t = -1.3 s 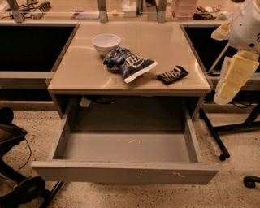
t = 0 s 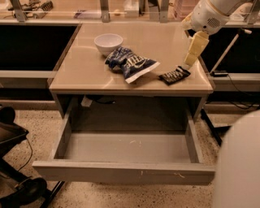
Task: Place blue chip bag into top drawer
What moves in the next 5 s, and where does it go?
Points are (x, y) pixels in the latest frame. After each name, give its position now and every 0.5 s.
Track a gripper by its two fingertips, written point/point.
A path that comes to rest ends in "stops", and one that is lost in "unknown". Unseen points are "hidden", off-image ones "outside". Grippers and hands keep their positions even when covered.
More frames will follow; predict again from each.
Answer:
blue chip bag: (129, 64) (129, 64) (129, 64) (128, 64) (127, 64) (126, 63) (128, 60) (135, 53) (147, 37) (159, 39) (168, 47)
robot gripper with yellow fingers: (186, 67)/(182, 25) (171, 63)/(168, 25) (158, 65)/(156, 30) (151, 71)/(149, 39) (144, 78)/(143, 48) (141, 75)/(140, 59) (142, 69)/(141, 62) (146, 61)/(146, 56) (157, 47)/(156, 42) (171, 52)/(171, 46) (180, 61)/(181, 54)

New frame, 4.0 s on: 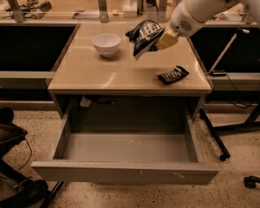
blue chip bag: (147, 37) (159, 39) (168, 47) (173, 60) (174, 78) (172, 109) (172, 122) (168, 122) (160, 122) (156, 122) (156, 123)
robot gripper with yellow fingers: (157, 47)/(156, 42) (171, 52)/(171, 46) (180, 61)/(181, 54) (185, 75)/(186, 68) (184, 93)/(186, 86) (182, 123)/(183, 117) (182, 134)/(182, 129) (177, 135)/(178, 129) (166, 134)/(167, 129) (161, 133)/(162, 127) (162, 135)/(163, 126)

